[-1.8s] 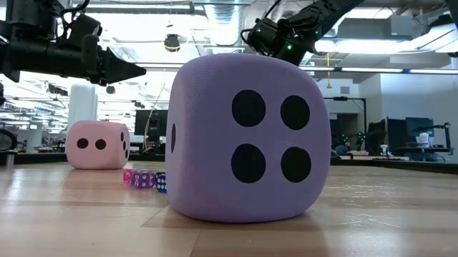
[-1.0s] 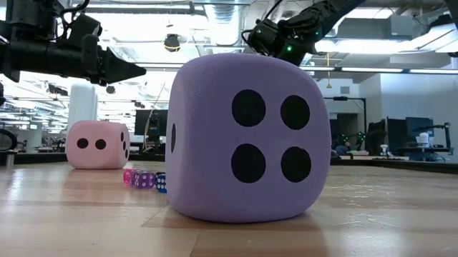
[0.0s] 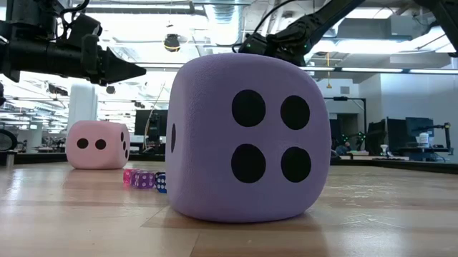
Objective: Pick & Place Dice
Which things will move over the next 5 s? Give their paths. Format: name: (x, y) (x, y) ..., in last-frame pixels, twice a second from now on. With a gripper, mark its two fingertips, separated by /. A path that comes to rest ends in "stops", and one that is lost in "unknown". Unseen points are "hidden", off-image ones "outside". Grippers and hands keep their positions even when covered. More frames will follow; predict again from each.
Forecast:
robot's right gripper: (239, 127)/(262, 130) (239, 127)/(262, 130) (235, 125)/(259, 128) (232, 123)/(257, 127) (232, 124)/(257, 127) (232, 124)/(257, 127) (237, 126)/(263, 130) (243, 129)/(270, 132) (242, 128)/(268, 130) (230, 104)/(257, 108) (228, 100)/(251, 102)

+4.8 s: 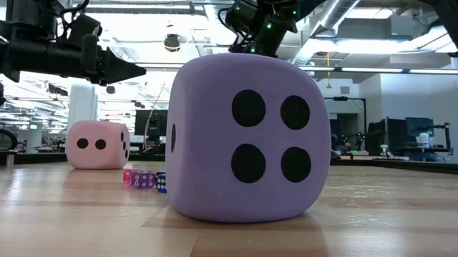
robot's right gripper: (227, 99)/(251, 102) (229, 101)/(251, 101) (235, 103)/(249, 102) (249, 114)/(250, 114) (249, 130)/(249, 130) (259, 139)/(259, 139) (266, 140)/(266, 140) (263, 124)/(263, 124) (256, 108)/(256, 108) (255, 108)/(255, 108) (252, 106)/(252, 106)

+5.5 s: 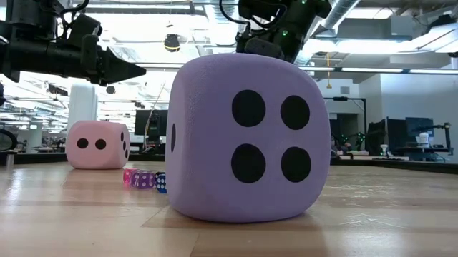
robot's left gripper: (146, 71)/(146, 71) (146, 70)/(146, 70) (146, 70)/(146, 70) (145, 81)/(145, 81) stops
robot's right gripper: (256, 107)/(256, 107) (247, 102)/(247, 103) (247, 98)/(247, 98) (249, 93)/(250, 95) (252, 85)/(257, 98) (262, 102)/(271, 109) (261, 100)/(270, 108) (255, 94)/(266, 107) (251, 94)/(266, 108) (252, 94)/(266, 107) (252, 105)/(265, 113)

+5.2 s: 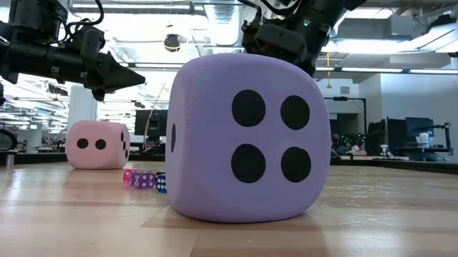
robot's right gripper: (255, 114)/(268, 120) (251, 113)/(267, 121) (247, 105)/(264, 118) (244, 101)/(262, 116) (247, 106)/(269, 119) (248, 107)/(269, 119) (248, 114)/(269, 125) (249, 114)/(268, 125) (246, 102)/(265, 115) (250, 107)/(269, 115) (250, 115)/(272, 124)

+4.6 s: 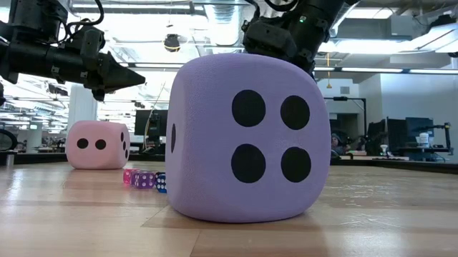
robot's right gripper: (251, 108)/(270, 116) (249, 113)/(270, 123) (247, 115)/(268, 123) (245, 91)/(267, 106) (236, 75)/(259, 95) (229, 68)/(253, 91) (236, 73)/(265, 91) (228, 86)/(259, 99) (226, 89)/(258, 101) (232, 94)/(261, 105) (240, 106)/(271, 117)

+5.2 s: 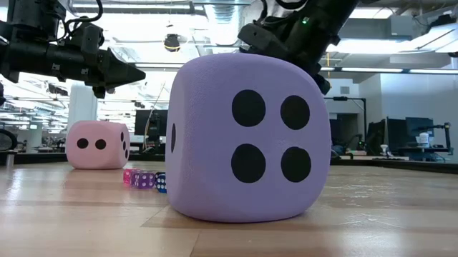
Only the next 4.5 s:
robot's right gripper: (244, 107)/(273, 117) (237, 127)/(268, 133) (245, 121)/(273, 125) (250, 114)/(277, 118) (252, 116)/(280, 121) (250, 126)/(279, 128) stops

